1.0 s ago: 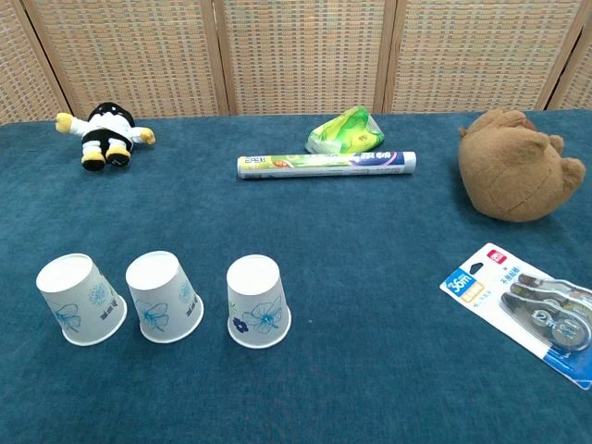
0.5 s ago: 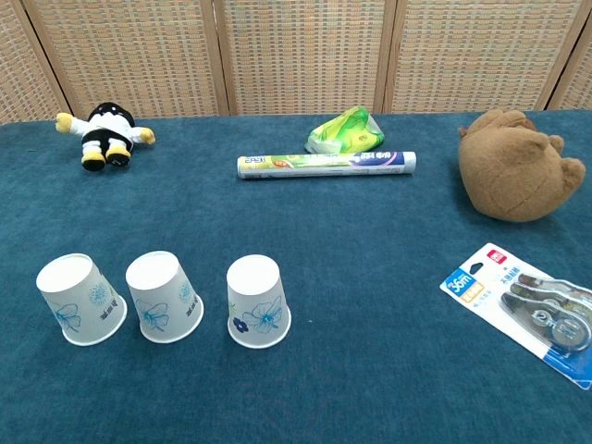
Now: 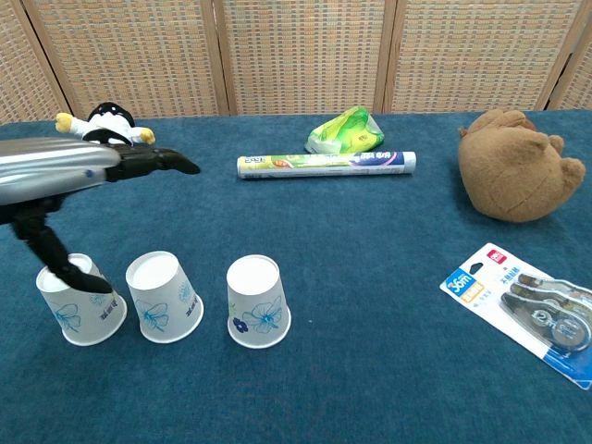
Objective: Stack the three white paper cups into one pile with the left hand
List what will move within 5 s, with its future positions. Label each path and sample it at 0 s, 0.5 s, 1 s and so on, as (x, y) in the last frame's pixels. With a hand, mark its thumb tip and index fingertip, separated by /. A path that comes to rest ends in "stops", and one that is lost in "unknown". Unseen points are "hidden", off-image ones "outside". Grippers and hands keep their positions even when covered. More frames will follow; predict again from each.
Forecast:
white paper cup with blue flowers: (258, 302) (258, 302) (258, 302) (260, 299) (248, 226) (166, 210) (139, 238) (146, 264) (160, 290) stops
white paper cup with blue flowers and lettering: (81, 300) (81, 300) (81, 300) (81, 300) (81, 300) (81, 300) (81, 300) (81, 300) (81, 300) (82, 300) (77, 275)
silver and black robot hand: (111, 290)/(200, 171) (205, 314)/(280, 218) (239, 320)/(285, 262) (253, 318)/(284, 265) (238, 246)/(269, 190) (153, 229)/(183, 174) (124, 257)/(156, 203) (88, 275)/(144, 191) (35, 305)/(119, 184) (45, 323)/(107, 237) (65, 292)/(100, 243)

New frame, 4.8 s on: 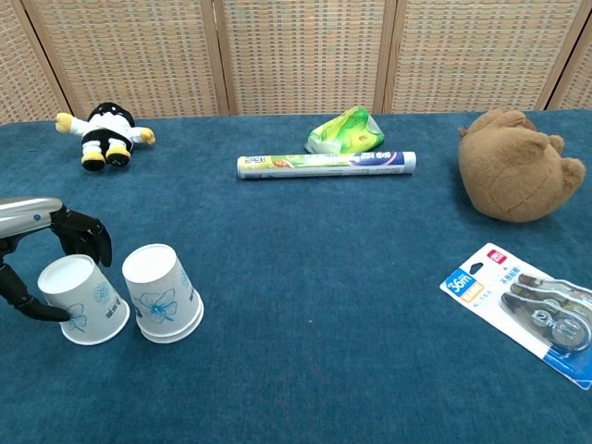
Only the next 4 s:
white paper cup with blue flowers and lettering: (83, 300) (68, 239) (97, 235) (127, 236) (148, 250) (150, 257) (155, 274) (158, 284) (158, 284)
silver and black robot hand: (70, 316)/(107, 266) (56, 256)/(89, 207) (81, 252)/(117, 201) (103, 251)/(150, 182) (100, 261)/(175, 138) (86, 295)/(177, 157) (80, 310)/(175, 163) (69, 283)/(155, 133) outside

